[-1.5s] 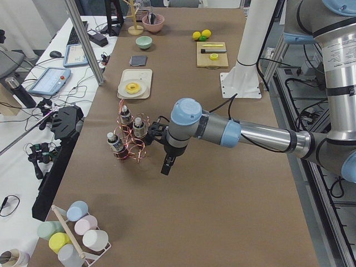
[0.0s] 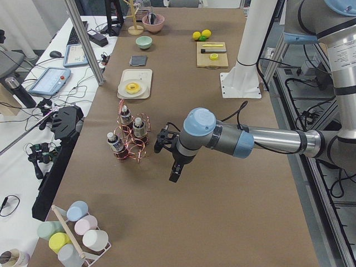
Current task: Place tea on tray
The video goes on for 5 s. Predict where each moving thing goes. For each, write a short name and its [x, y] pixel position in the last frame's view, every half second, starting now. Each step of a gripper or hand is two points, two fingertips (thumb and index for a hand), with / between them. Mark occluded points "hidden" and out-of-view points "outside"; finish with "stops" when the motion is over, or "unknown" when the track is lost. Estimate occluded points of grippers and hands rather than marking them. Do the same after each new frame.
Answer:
bystander's hand: outside outside outside outside outside [28, 54]/[31, 56] [33, 45]/[37, 48] [38, 37]/[43, 40] outside outside outside
robot's left gripper: [172, 178]/[179, 159] [173, 174]/[179, 155] [175, 173]/[181, 154] [176, 173]/[183, 154] [175, 171]/[182, 153] [163, 153]/[170, 136] [150, 133]/[156, 118] [142, 125]/[147, 112] [140, 126]/[145, 114] [138, 126]/[143, 116] [138, 124]/[141, 118]

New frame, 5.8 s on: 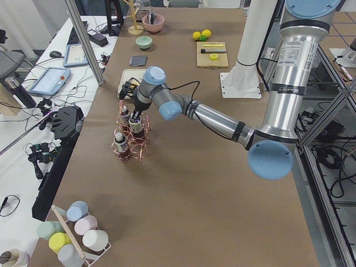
tea bottle with white cap: [137, 127] [144, 112] [151, 97] [160, 85] [170, 81] [180, 77] [187, 75] stops
robot's left gripper: [134, 120]/[136, 115] [135, 108]/[138, 103] [147, 88]/[149, 83] [159, 69]/[161, 65] [181, 62]/[182, 59] [186, 63]/[187, 60] [186, 64]/[187, 61] [186, 66]/[188, 61] [183, 67]/[185, 58] [167, 80]/[167, 69] [157, 94]/[159, 82]
robot's right gripper: [186, 0]/outside [186, 1]/outside [186, 1]/outside [186, 1]/outside [186, 1]/outside [187, 1]/outside [186, 1]/outside [185, 1]/outside [178, 2]/outside [170, 14]/[169, 11] [173, 33]/[172, 30]

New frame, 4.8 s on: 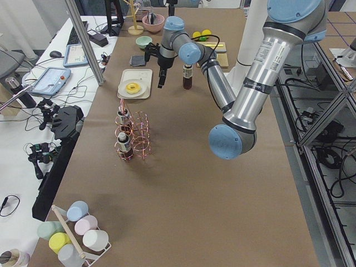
tea bottle with white cap: [187, 76] [187, 76] [187, 76] [187, 76] hidden hidden hidden [146, 63] [143, 63] [140, 64] [138, 64]
robot's left gripper: [160, 88]/[161, 77] [154, 109]/[158, 96] [151, 124]/[157, 109] [151, 122]/[157, 108] [151, 122]/[157, 107] [150, 122]/[156, 108] [156, 130]/[161, 114] [175, 145]/[179, 127] [183, 143]/[186, 125] [183, 142]/[186, 124] [182, 148]/[185, 130]
robot's right gripper: [171, 25]/[169, 23] [181, 45]/[181, 41] [193, 56]/[193, 51] [189, 64]/[189, 58] [188, 66]/[187, 60] [187, 64]/[187, 62] [173, 54]/[173, 52] [144, 52]/[145, 49] [136, 54]/[136, 51] [136, 54]/[136, 51] [138, 48]/[139, 42]

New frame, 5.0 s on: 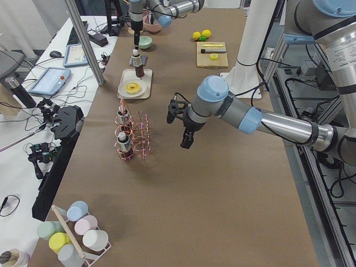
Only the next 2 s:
robot's left gripper: [182, 146]/[185, 128] [177, 169]/[182, 150] [176, 177]/[181, 159] [176, 181]/[181, 162] [177, 185]/[181, 166]
robot's right gripper: [137, 49]/[138, 43] [154, 29]/[153, 24] [168, 14]/[165, 9] [178, 5]/[175, 0] [178, 3]/outside

